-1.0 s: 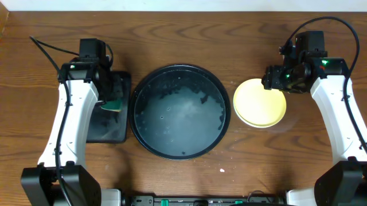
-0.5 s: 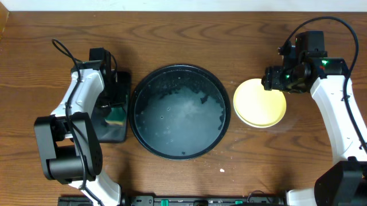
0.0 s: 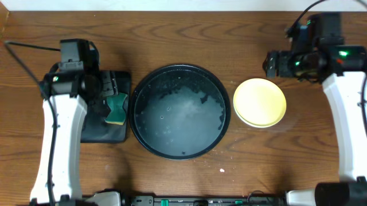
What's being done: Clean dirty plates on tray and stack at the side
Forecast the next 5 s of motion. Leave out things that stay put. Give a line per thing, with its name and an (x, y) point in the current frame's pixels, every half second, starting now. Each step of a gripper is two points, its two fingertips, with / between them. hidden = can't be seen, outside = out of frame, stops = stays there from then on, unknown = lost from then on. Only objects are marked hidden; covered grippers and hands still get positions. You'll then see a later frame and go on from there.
robot's left gripper: (89, 89)/(111, 84) (88, 89)/(110, 83) (88, 89)/(110, 83) (88, 89)/(110, 83) (88, 89)/(110, 83) (88, 89)/(110, 83) (81, 75)/(106, 70) (94, 112)/(118, 111) (97, 119)/(120, 117) stops
robot's right gripper: (265, 63)/(295, 64) (294, 72)/(337, 67) (298, 81)/(343, 77) (269, 113)/(303, 109) (263, 119)/(294, 115) stops

